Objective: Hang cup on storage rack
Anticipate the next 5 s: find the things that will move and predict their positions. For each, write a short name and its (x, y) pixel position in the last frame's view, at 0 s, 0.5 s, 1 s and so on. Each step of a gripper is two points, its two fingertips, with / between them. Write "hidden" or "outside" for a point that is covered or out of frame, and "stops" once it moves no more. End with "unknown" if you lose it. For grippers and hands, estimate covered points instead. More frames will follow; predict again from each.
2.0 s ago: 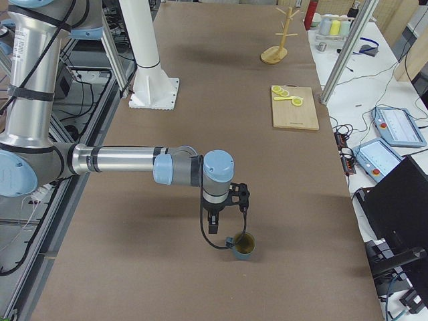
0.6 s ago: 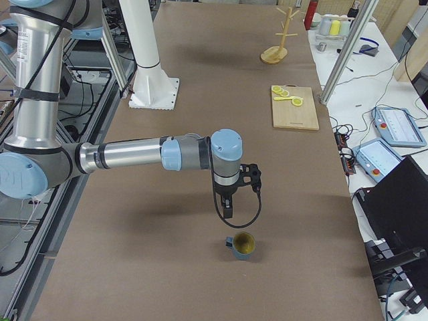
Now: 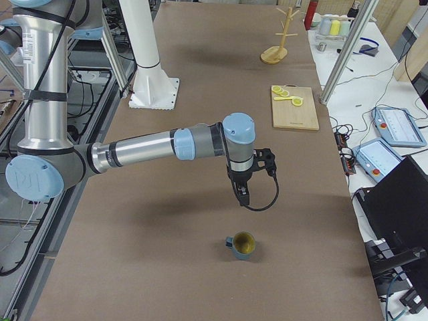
blue mug with yellow interior: (243, 245) (243, 245) (243, 245) (243, 245) (243, 245) (243, 245) (243, 245) (243, 245) (247, 239) (253, 229) (259, 220)
robot's right gripper: (238, 182)/(243, 204) (235, 185)/(240, 207) (233, 190)/(238, 212) (235, 214)/(241, 238) (240, 225)/(244, 248) (240, 234)/(245, 257) (242, 242)/(246, 263) (243, 250)/(245, 262) (243, 251)/(244, 262) (246, 254)/(246, 255) (258, 234)/(258, 235)

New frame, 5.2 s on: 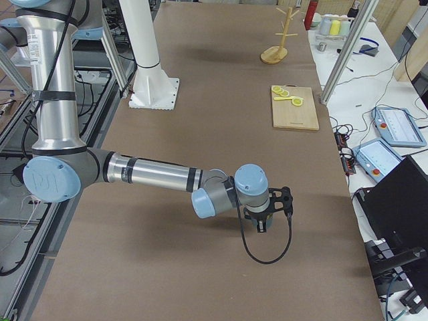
blue mug with yellow interior: (261, 217) (260, 186) (258, 156) (256, 126) (248, 108) (240, 95) (234, 88) (232, 87) stops
robot's right gripper: (263, 222)/(263, 223) (268, 179)/(267, 180) (261, 147)/(261, 148) (252, 125)/(251, 126) (241, 105)/(241, 106) (233, 91)/(232, 92) (226, 85)/(225, 85) (225, 83)/(224, 83) (226, 85)/(226, 85) (231, 84)/(223, 87) (237, 87)/(224, 94)

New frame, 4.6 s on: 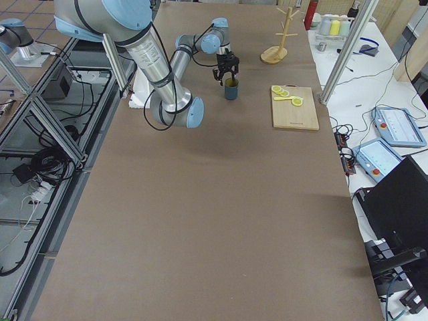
robot's left gripper: outside outside outside outside/(240, 1) (246, 9)/(239, 12) (244, 29)/(237, 33) (239, 47)/(231, 51) (233, 61)/(225, 66) (232, 74)/(224, 79) (233, 79)/(226, 84) (234, 84)/(228, 88)
robot's right gripper: (233, 83)/(222, 87) (239, 90)/(226, 97) (246, 103)/(237, 113) (254, 127)/(249, 140) (257, 164)/(257, 182) (252, 193)/(256, 216) (236, 211)/(236, 236) (237, 220)/(236, 245) stops

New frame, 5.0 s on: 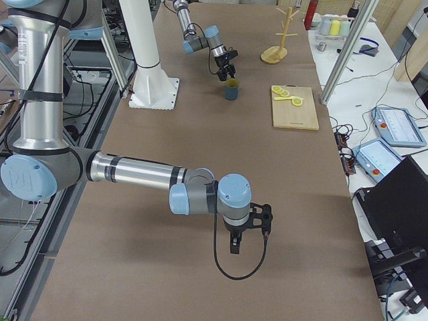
robot's left gripper: (234, 84)/(228, 88) (233, 86)/(230, 88) (233, 86)/(231, 88) (233, 86)/(231, 88) (232, 87)/(232, 87) (235, 84)/(233, 86) (245, 77)/(239, 81) (247, 79)/(240, 83) (249, 82)/(241, 85) (245, 84)/(237, 85) (244, 84)/(235, 86)

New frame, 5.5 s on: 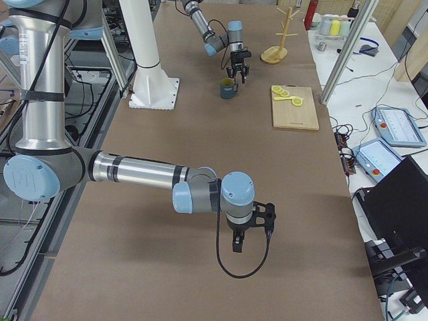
blue mug with yellow interior: (228, 88) (227, 88) (226, 89) (226, 88) (226, 87) (233, 80) (242, 70) (251, 60) (258, 46) (265, 37) (272, 31)
robot's left gripper: (243, 86)/(234, 87) (240, 88)/(232, 89) (237, 89)/(230, 90) (233, 90)/(232, 90) (233, 89)/(232, 89) (237, 85)/(236, 85) (242, 77)/(242, 77) (250, 66)/(250, 66) (254, 54)/(254, 54) (259, 46)/(259, 45) (265, 42)/(265, 41)

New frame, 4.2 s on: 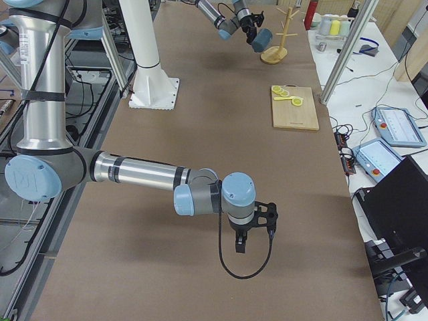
blue mug with yellow interior: (261, 40) (268, 35) (275, 29) (280, 25) (284, 24) (288, 22) stops
robot's left gripper: (256, 50)/(256, 50) (261, 44)/(262, 43) (268, 40)/(268, 39) (275, 34)/(275, 34) (280, 34)/(280, 34) (282, 33)/(283, 33) (284, 31)/(285, 31) (284, 31)/(285, 31) (283, 32)/(283, 31) stops

